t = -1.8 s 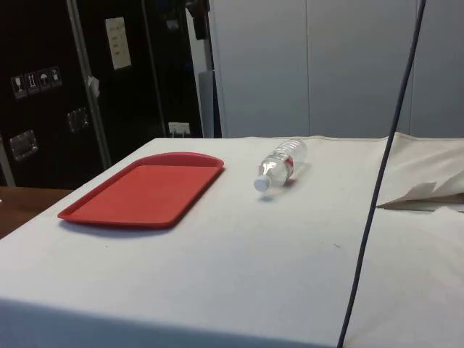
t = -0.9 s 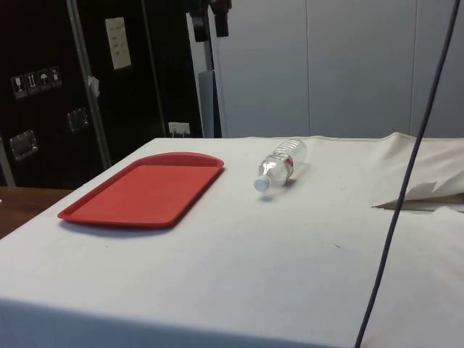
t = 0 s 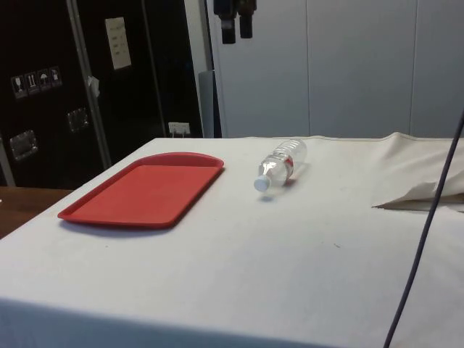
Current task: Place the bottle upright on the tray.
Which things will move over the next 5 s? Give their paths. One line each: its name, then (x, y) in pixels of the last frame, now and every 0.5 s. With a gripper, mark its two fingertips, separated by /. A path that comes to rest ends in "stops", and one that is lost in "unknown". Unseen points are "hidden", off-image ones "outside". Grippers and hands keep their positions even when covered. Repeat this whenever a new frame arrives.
black two-finger gripper: (229, 43)/(246, 38) (244, 57)/(260, 51) (257, 69)/(271, 64) (265, 79)/(279, 73) (269, 86)/(282, 79) (270, 93)/(282, 84) (271, 99)/(283, 90) (271, 103)/(281, 94) (271, 108)/(279, 98) (272, 112)/(278, 101) (273, 117)/(277, 106)

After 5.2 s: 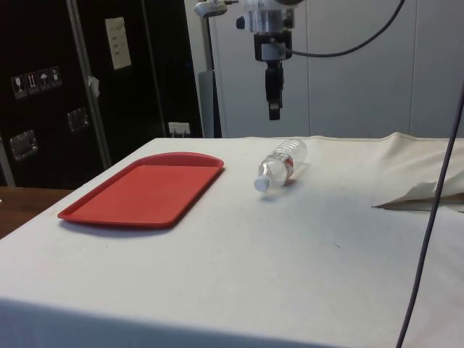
black two-finger gripper: (274, 119)/(277, 108) (276, 126)/(276, 114) (276, 130)/(276, 118) (276, 132)/(275, 120) (275, 133)/(272, 121) (275, 133)/(269, 122) (276, 133)/(267, 122) (279, 133)/(266, 122) (282, 134)/(266, 123) (285, 135)/(265, 125) (288, 137)/(264, 128)

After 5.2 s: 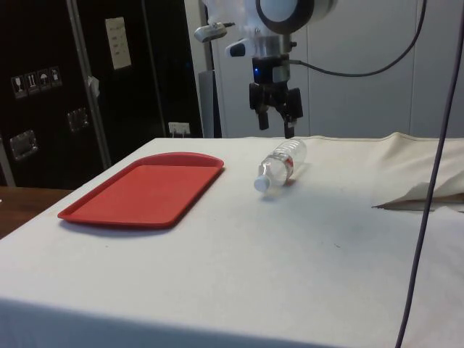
black two-finger gripper: (289, 138)/(264, 129) (291, 139)/(262, 131) (292, 140)/(260, 133) (294, 138)/(260, 133) (295, 137)/(259, 133) (296, 136)/(259, 133) (294, 134)/(258, 130) (296, 131)/(259, 128) (298, 130)/(261, 127) (296, 134)/(259, 132) (295, 141)/(257, 137)

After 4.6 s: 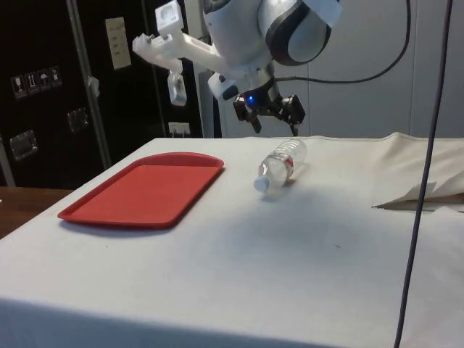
black two-finger gripper: (296, 135)/(258, 133) (295, 143)/(256, 139) (294, 150)/(255, 145) (292, 157)/(254, 151) (294, 164)/(256, 157) (296, 166)/(258, 159) (297, 167)/(259, 160) (298, 168)/(259, 162) (296, 171)/(258, 164) stops

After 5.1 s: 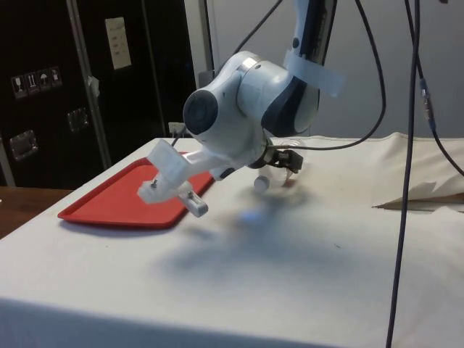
clear plastic water bottle: (282, 164) (282, 164) (281, 161) (280, 154) (275, 139) (268, 124) (261, 112) (255, 113) (248, 116) (243, 115) (239, 112)
black two-finger gripper: (297, 173)/(259, 166) (294, 174)/(262, 167) (291, 171)/(265, 165) (286, 163)/(267, 159) (280, 147)/(263, 143) (274, 131)/(257, 128) (267, 120)/(250, 117) (259, 119)/(243, 117) (251, 121)/(236, 118) (245, 119)/(230, 117) (240, 116)/(226, 114)

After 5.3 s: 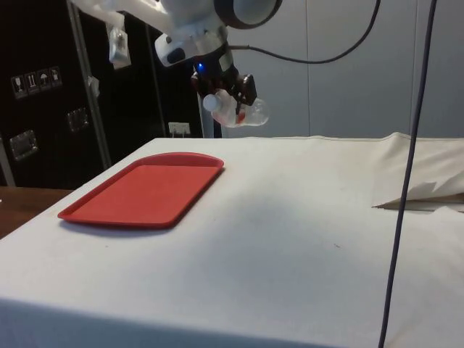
clear plastic water bottle: (236, 110) (232, 107) (226, 110) (217, 115) (207, 118) (196, 120) (185, 120) (172, 119) (160, 115) (151, 112) (150, 113)
black two-finger gripper: (238, 114)/(223, 112) (233, 111)/(219, 109) (226, 113)/(213, 110) (216, 115)/(204, 112) (206, 117)/(195, 113) (194, 118)/(184, 114) (182, 118)/(173, 113) (170, 115)/(162, 110) (158, 111)/(151, 106) (150, 107)/(144, 103) (149, 108)/(144, 104)

